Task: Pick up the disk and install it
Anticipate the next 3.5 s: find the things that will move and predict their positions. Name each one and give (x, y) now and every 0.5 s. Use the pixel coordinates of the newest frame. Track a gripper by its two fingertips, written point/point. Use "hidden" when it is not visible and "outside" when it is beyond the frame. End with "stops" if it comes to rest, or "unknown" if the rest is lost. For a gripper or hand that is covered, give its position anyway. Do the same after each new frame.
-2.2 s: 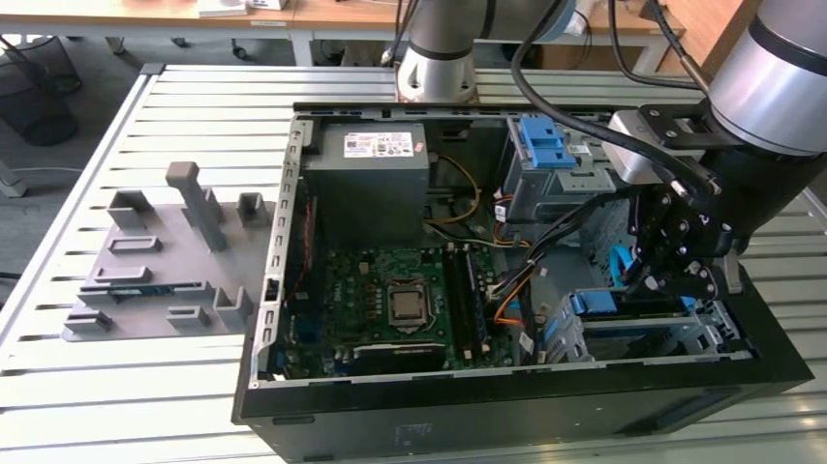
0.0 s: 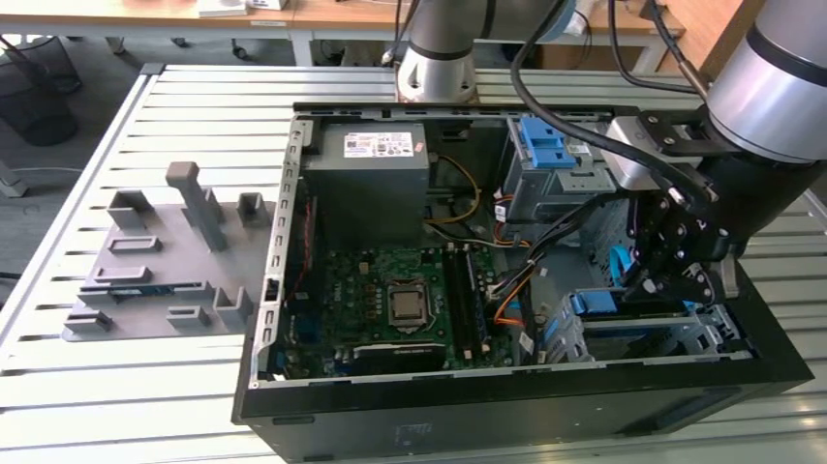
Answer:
gripper: (631, 288)/(634, 294) (631, 289)/(633, 294) (630, 287)/(634, 296) (628, 282)/(637, 301) (627, 277)/(640, 302) (630, 274)/(642, 300) (633, 271)/(645, 297) (635, 268)/(648, 293)

